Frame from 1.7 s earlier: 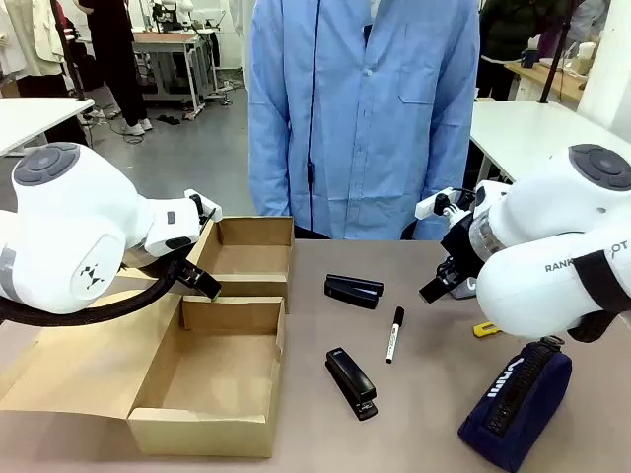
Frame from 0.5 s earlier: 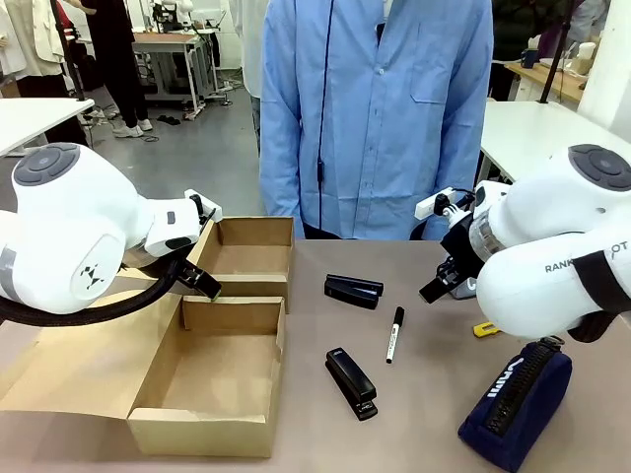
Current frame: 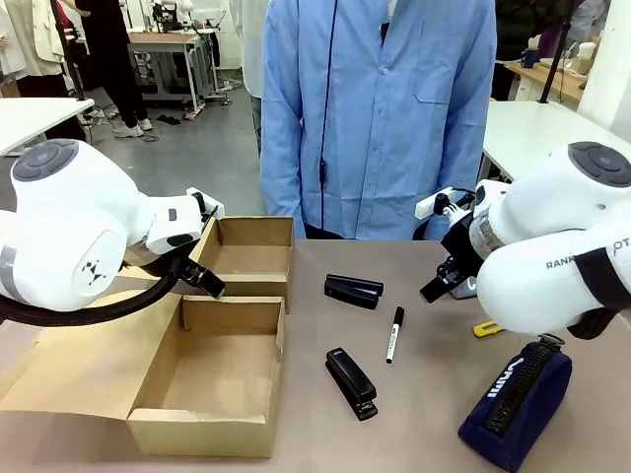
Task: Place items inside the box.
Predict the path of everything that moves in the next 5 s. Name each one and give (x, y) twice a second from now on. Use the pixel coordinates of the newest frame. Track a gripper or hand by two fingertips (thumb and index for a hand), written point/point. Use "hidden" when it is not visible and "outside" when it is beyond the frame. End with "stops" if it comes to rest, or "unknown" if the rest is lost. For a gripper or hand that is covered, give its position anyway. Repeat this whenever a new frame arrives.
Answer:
yellow utility knife: (508, 322) (508, 322) (508, 322) (508, 322) (508, 322) (508, 322) (509, 312) (510, 298) (451, 264) (352, 215) (268, 227)
hand on the left: outside outside outside outside outside outside outside outside outside (305, 184)/(317, 199) (266, 220)/(270, 233)
hand on the right: outside outside outside outside outside (427, 201)/(420, 213) (454, 234)/(454, 245) (487, 276)/(497, 285) (458, 264)/(466, 276) (386, 217)/(386, 234) (385, 223)/(389, 235)
robot's left gripper: (226, 294)/(192, 273) (216, 246)/(177, 243) (39, 204)/(24, 243) outside stops
robot's right gripper: (457, 274)/(424, 296) (515, 255)/(474, 255) outside outside outside outside outside outside outside outside (486, 308)/(453, 283)

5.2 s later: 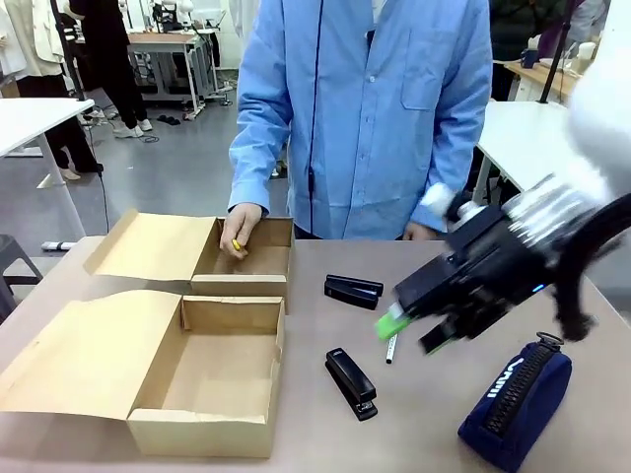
black stapler: (351, 383) (351, 383) (351, 383) (351, 383) (351, 383) (351, 383) (352, 385) (354, 388) (356, 395) (384, 402) (384, 402)
yellow utility knife: (239, 248) (237, 262) stops
gray CAMPUS pencil case: hidden hidden hidden hidden hidden hidden hidden hidden hidden (410, 219) (373, 205)
hand on the left: (241, 244)/(239, 256) (307, 192)/(309, 202) outside outside outside outside outside outside outside (371, 184)/(356, 221) (362, 185)/(353, 195)
hand on the right: (404, 239)/(412, 246) outside outside outside outside outside outside outside (469, 236)/(481, 249) (414, 197)/(418, 212) (379, 192)/(388, 205)
robot's right gripper: (426, 347)/(384, 329) (403, 366)/(360, 355) (392, 374)/(343, 380) (375, 385)/(329, 397) (371, 387)/(324, 399) (363, 396)/(336, 403) (363, 391)/(337, 398) (360, 391)/(341, 396) (363, 401)/(343, 404) (391, 410)/(368, 410) (392, 411)/(370, 411)

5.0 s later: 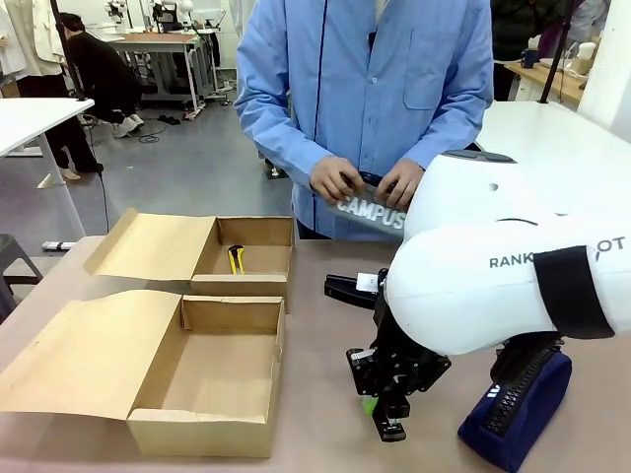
black stapler: (384, 402) (379, 401) (374, 399) (352, 391) (306, 373) (259, 356) (247, 377) (243, 375) (243, 383) stops
gray CAMPUS pencil case: (373, 205) (334, 222) (295, 240) (272, 250) (272, 250) (271, 250) (271, 250) hidden hidden hidden hidden
hand on the left: (362, 185)/(353, 195) (333, 204)/(315, 216) (304, 223)/(276, 236) (287, 235)/(253, 248) outside outside outside outside outside outside outside
robot's right gripper: (392, 411)/(370, 411) (392, 410)/(369, 411) (388, 409)/(365, 409) (371, 402)/(348, 402) (288, 359)/(264, 355) (268, 360)/(244, 357) (253, 379)/(228, 378) (253, 378)/(230, 378) (265, 374)/(211, 375) (265, 374)/(206, 375) (262, 375)/(201, 376)

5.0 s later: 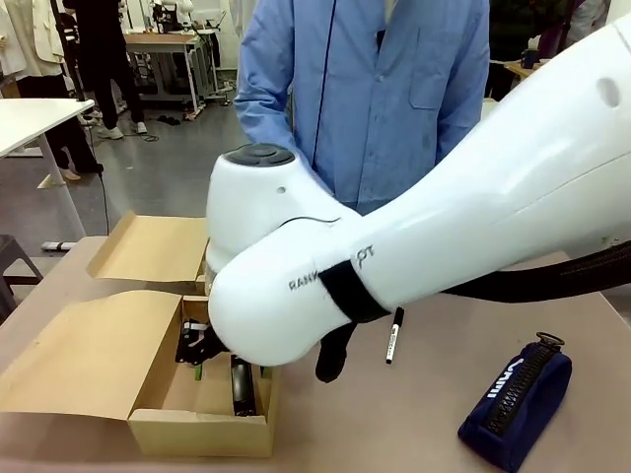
dark blue and black stapler: hidden hidden (342, 233) (268, 248) (229, 259) stops
hand on the left: outside (361, 283)/(338, 302) (356, 238)/(334, 261) (281, 242)/(255, 257) (242, 238)/(217, 251) (306, 204)/(301, 216) outside outside outside outside outside
robot's right gripper: (262, 375)/(201, 376) (335, 344)/(278, 326) (380, 351)/(325, 327) (375, 342)/(320, 318) (487, 258)/(476, 204) (540, 267)/(542, 206) (591, 280)/(604, 212) outside outside stops

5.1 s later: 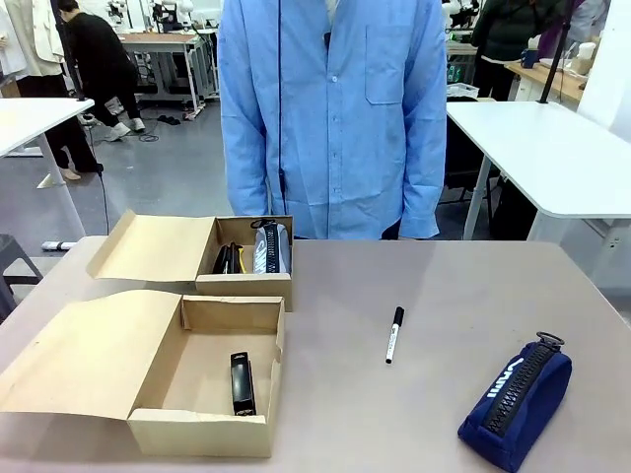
white marker with black cap: (394, 335) (394, 335) (394, 335) (396, 336) (378, 299) (348, 238) (316, 197) (274, 236) (250, 260) stops
navy blue pencil case: (517, 403) (517, 403) (517, 403) (517, 403) (517, 403) (517, 403) (517, 403) (517, 403) (518, 405) (523, 411) (532, 418)
hand on the left: outside outside outside outside outside outside (320, 195)/(324, 204) (276, 224)/(274, 242) (249, 241)/(245, 265) outside outside
hand on the right: outside outside (385, 222)/(387, 236) (380, 295)/(387, 316) (368, 289)/(373, 312) (349, 230)/(351, 251) (334, 182)/(333, 202) outside outside outside outside
robot's right gripper: outside outside outside/(623, 298) (608, 356)/(588, 327) (597, 329)/(621, 343) (602, 336)/outside (533, 339)/(599, 377) (482, 333)/(536, 371) (508, 375)/(571, 404) (534, 398)/(554, 408) (546, 410)/(548, 411)

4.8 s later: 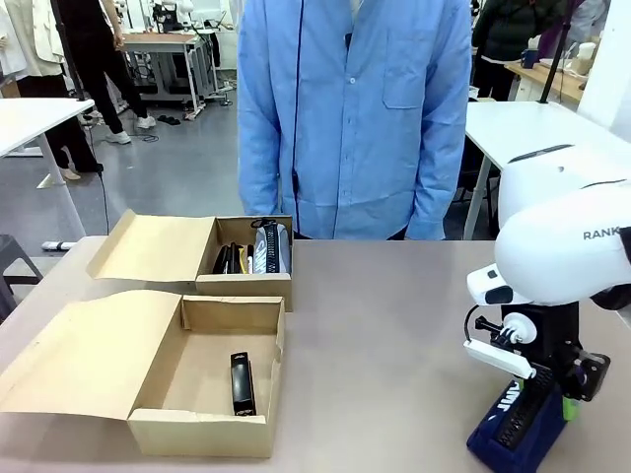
navy blue pencil case: (525, 414) (542, 423) (530, 419) (498, 405) (492, 394) (476, 397) (457, 405) (550, 420) (521, 410) (491, 400) (461, 390)
cardboard box with hinged lid: (202, 256) (202, 256) (202, 256) (202, 256) (202, 256) (202, 256) (228, 241) (246, 247) (246, 252) (246, 257) (246, 261)
hand on the left: outside outside outside outside outside (183, 192)/(187, 218) (183, 159)/(192, 177) (272, 170)/(241, 186) (278, 183)/(256, 198) (283, 195)/(271, 211) (289, 208)/(287, 223)
hand on the right: outside outside outside (390, 238)/(396, 247) (338, 216)/(339, 226) (228, 228)/(221, 253) (193, 218)/(174, 257) (262, 226)/(255, 243) (270, 233)/(269, 252) (278, 239)/(282, 260) (286, 246)/(295, 269)
robot's right gripper: (532, 400)/(567, 417) (543, 409)/(554, 414) (571, 418)/(577, 423) (539, 374)/(539, 377) (468, 384)/(467, 388) (480, 384)/(477, 387) (448, 386)/(441, 386) (562, 421)/(554, 420) (543, 398)/(533, 395) (500, 381)/(491, 378) (468, 372)/(460, 370)

